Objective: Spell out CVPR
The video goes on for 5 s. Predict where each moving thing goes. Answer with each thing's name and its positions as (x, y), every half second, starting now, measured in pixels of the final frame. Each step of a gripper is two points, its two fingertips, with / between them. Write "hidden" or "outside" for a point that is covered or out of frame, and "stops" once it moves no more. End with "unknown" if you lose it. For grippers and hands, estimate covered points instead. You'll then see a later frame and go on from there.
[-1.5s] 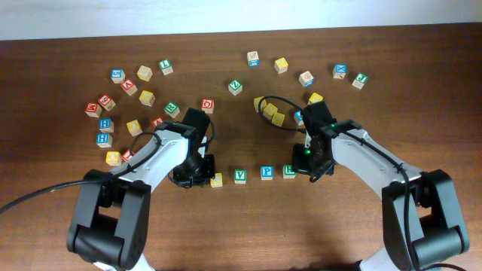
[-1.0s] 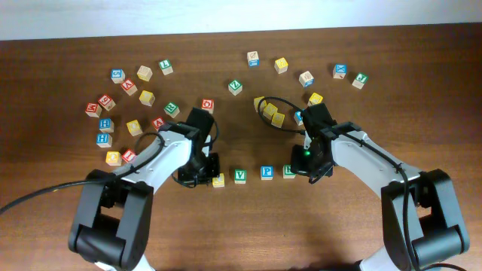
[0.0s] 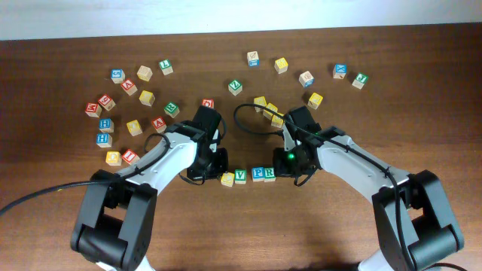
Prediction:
robot's left gripper: (220, 175)/(220, 175) (227, 178)/(227, 178) (207, 179)/(207, 179) (196, 184)/(215, 188) (192, 166)/(224, 177) (208, 169)/(233, 189) (218, 176)/(232, 193) (225, 177)/(236, 189) (225, 182)/(233, 190) (225, 182)/(231, 185) (225, 183)/(237, 186)

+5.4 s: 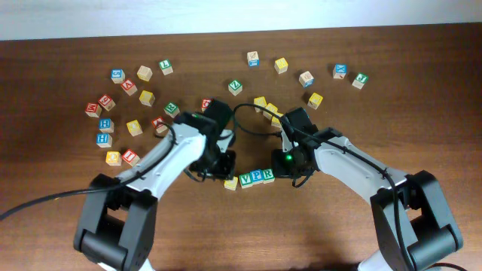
robot's left gripper: (219, 177)/(229, 179) (207, 180)/(207, 180) (219, 183)/(219, 183) (220, 185)/(220, 185) (220, 186)/(220, 186) (213, 205)/(213, 205) (225, 196)/(225, 196) (225, 193)/(225, 193) (226, 191)/(226, 191) stops

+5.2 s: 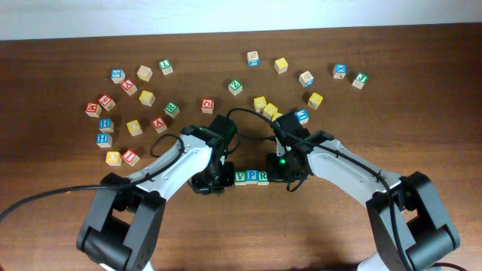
robot's left gripper: (220, 192)/(220, 192) (217, 159)/(217, 159) (227, 165)/(227, 165) (228, 168)/(228, 168) (227, 169)/(227, 169) (227, 169)/(227, 169) (230, 170)/(230, 170) (203, 159)/(203, 159) (217, 182)/(217, 182) stops

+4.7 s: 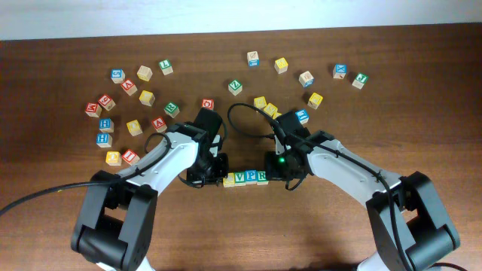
robot's left gripper: (220, 182)/(220, 182) (220, 183)/(220, 183) (219, 183)/(219, 183) (208, 179)/(208, 179) (164, 168)/(194, 160) (158, 171)/(195, 161) stops
robot's right gripper: (270, 175)/(270, 175) (269, 176)/(270, 176) (268, 176)/(272, 176) (278, 177)/(281, 178) (304, 186)/(324, 188) (305, 202)/(344, 203) (303, 200)/(343, 202) (325, 165)/(364, 162) (327, 164)/(363, 157) (327, 164)/(364, 153) (328, 163)/(367, 152)

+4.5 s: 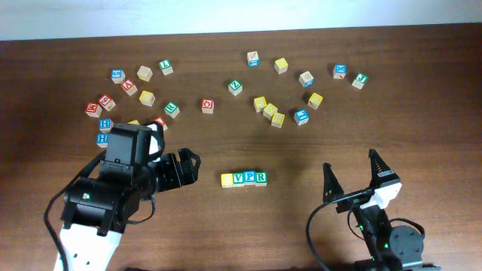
robot's left gripper: (158, 172)/(195, 162) (158, 172)/(195, 162) (158, 172)/(195, 162) (158, 172)/(195, 162) (158, 172)/(195, 162) (158, 172)/(195, 162) (158, 172)/(195, 162) (158, 172)/(195, 162) (153, 176)/(192, 165) (145, 162)/(187, 162) (123, 189)/(166, 186)
robot's right gripper: (327, 164)/(364, 153) (328, 163)/(367, 152) (331, 165)/(368, 160) (337, 164)/(376, 160) stops

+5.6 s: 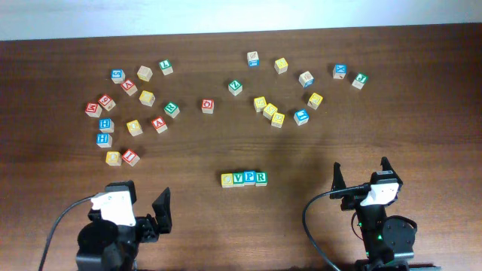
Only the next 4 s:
robot's left gripper: (122, 194)/(164, 191) (125, 174)/(168, 177) (123, 169)/(164, 169) (119, 173)/(160, 171) stops

